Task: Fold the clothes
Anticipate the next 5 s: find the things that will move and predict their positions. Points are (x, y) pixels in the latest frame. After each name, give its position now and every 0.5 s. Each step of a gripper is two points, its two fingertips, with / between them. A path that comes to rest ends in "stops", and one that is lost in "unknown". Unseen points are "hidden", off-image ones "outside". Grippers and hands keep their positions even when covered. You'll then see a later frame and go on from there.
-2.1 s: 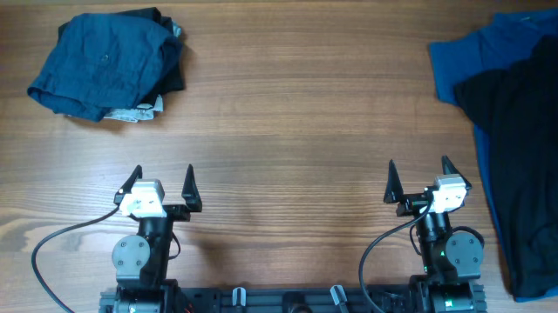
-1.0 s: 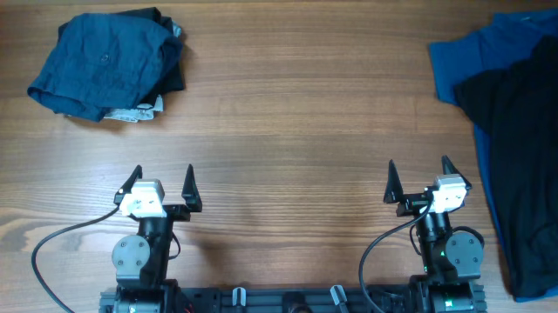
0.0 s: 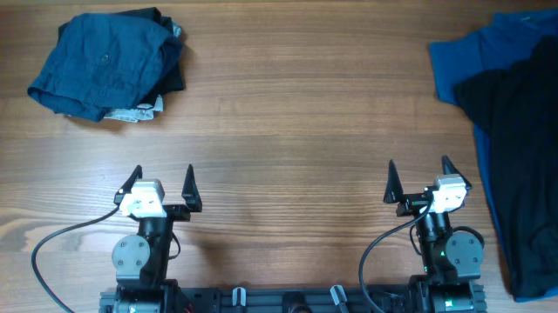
robot's right gripper: (394, 162)/(442, 157) (394, 162)/(442, 157) (394, 162)/(442, 157) (394, 162)/(442, 157) (394, 162)/(442, 157) (394, 162)/(442, 157) (394, 163)/(442, 157) (422, 146)/(477, 145) (452, 41)/(509, 52) (482, 61)/(511, 75) (458, 86)/(478, 97)

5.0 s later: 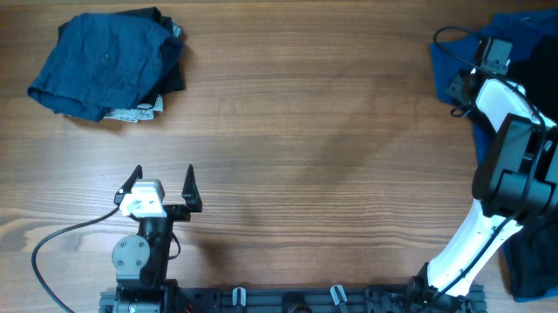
black shirt: (526, 158) (530, 156) (501, 145) (424, 137) (361, 149) (349, 151) (349, 151) (349, 151) (349, 151) (348, 151) (307, 136)
robot's left gripper: (139, 167)/(186, 166) (139, 167)/(186, 166) (139, 167)/(186, 166) (139, 167)/(186, 166) (139, 167)/(186, 166) (136, 163)/(185, 162) (146, 90)/(197, 99) (218, 38)/(244, 44) (252, 76)/(277, 89) (260, 91)/(260, 92) (184, 93)/(189, 92)
robot's right gripper: (458, 86)/(478, 97) (468, 88)/(468, 88) (502, 21)/(502, 21) (223, 116)/(223, 116) (204, 115)/(228, 101) (394, 74)/(427, 82) (444, 86)/(484, 102) (445, 86)/(489, 103) stops

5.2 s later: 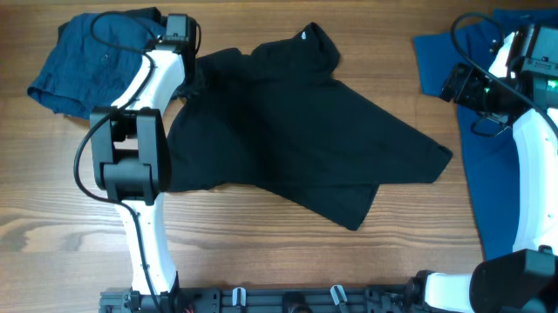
black shirt: (290, 130) (290, 130) (290, 130) (289, 130) (289, 130) (289, 130) (289, 130) (289, 130) (286, 126) (283, 123) (281, 120)
robot's left gripper: (177, 91)/(197, 86) (245, 24)/(245, 24) (254, 60)/(254, 60) (241, 84)/(241, 84) (226, 51)/(239, 48) (186, 55)/(203, 51) (184, 54)/(200, 49) (183, 54)/(201, 49) (184, 50)/(201, 45) (184, 50)/(202, 44) (195, 55)/(211, 51)
robot's right gripper: (445, 86)/(489, 103) (445, 86)/(489, 103) (445, 86)/(489, 103) (445, 86)/(489, 103) (445, 86)/(489, 103) (446, 112)/(446, 112) (397, 139)/(397, 139) (385, 110)/(385, 110) (375, 69)/(375, 70) (451, 35)/(451, 35) (450, 74)/(450, 74)

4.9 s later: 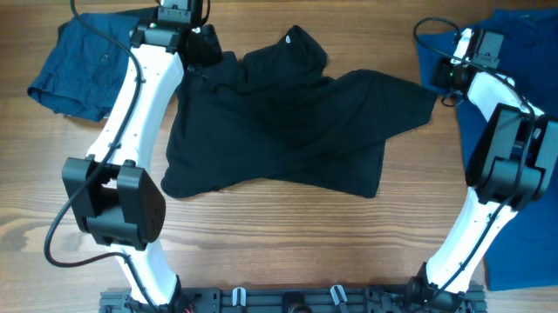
black shirt: (281, 120) (281, 120) (281, 120) (281, 120) (281, 120) (282, 121) (292, 125) (312, 131) (316, 132) (321, 132) (323, 132)
blue shirt: (505, 135) (518, 147) stops
robot's left gripper: (193, 55)/(209, 51) (199, 56)/(215, 52) (213, 50)/(224, 49) (205, 40)/(224, 38) (166, 49)/(191, 43) (164, 50)/(193, 44) (164, 51)/(193, 45) (165, 52)/(193, 45) (222, 29)/(224, 29) (265, 38)/(281, 39) (266, 47)/(283, 51)
robot's right gripper: (443, 72)/(443, 72) (516, 94)/(517, 94) (504, 70)/(524, 85) (386, 153)/(394, 158) (369, 186)/(386, 193) (369, 189)/(377, 193) (407, 208)/(407, 208) (446, 210)/(447, 210) (470, 164)/(480, 174) (456, 153)/(490, 185) (482, 102)/(513, 132)

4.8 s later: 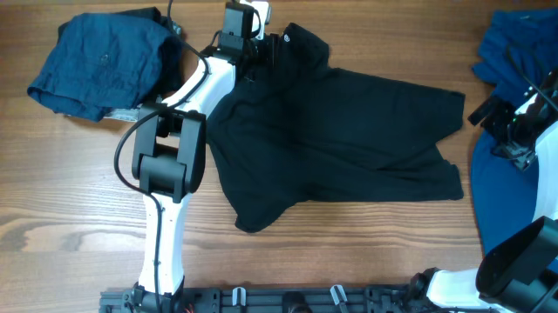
black shirt: (323, 132) (323, 132) (323, 132) (323, 132) (323, 132) (321, 131) (316, 127) (311, 123) stops
robot's left gripper: (264, 42)/(282, 44) (278, 44)/(295, 51) (272, 50)/(276, 51) (216, 40)/(224, 39) (250, 41)/(268, 42) (268, 49)/(285, 52) (268, 54)/(268, 54) (230, 47)/(230, 47) (203, 41)/(218, 38) (219, 52)/(235, 48) (217, 47)/(240, 42)
robot's right gripper: (473, 118)/(505, 149) (482, 101)/(514, 131) (482, 101)/(513, 131) (482, 101)/(513, 131) (482, 101)/(513, 131) (482, 101)/(513, 131) (482, 101)/(513, 131) (482, 101)/(513, 131) (482, 101)/(513, 131) (479, 101)/(511, 131) (429, 131)/(435, 133)

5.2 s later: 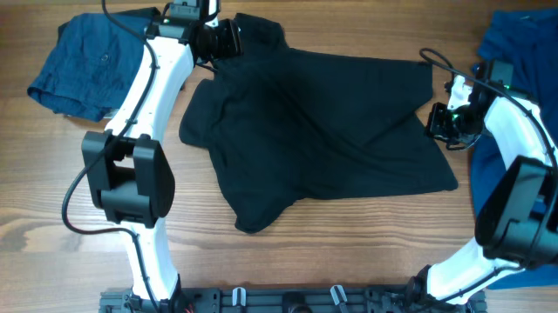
black shirt: (309, 123) (311, 123) (318, 125) (324, 126) (324, 125) (325, 124) stops
robot's left gripper: (217, 48)/(241, 42) (218, 56)/(243, 50) (218, 56)/(243, 50) (215, 57)/(243, 50) (192, 66)/(220, 57) (190, 65)/(218, 56) (178, 70)/(216, 58) (133, 121)/(183, 98) (178, 188)/(214, 169) (214, 198)/(227, 193) (239, 221)/(261, 219)
robot's right gripper: (426, 131)/(429, 132) (411, 131)/(411, 131) (446, 148)/(446, 148) (465, 77)/(466, 77) (409, 74)/(410, 74) (409, 45)/(409, 45) (424, 13)/(452, 19) (485, 74)/(532, 98) (455, 120)/(495, 147) (435, 147)/(470, 175) (442, 159)/(474, 190)

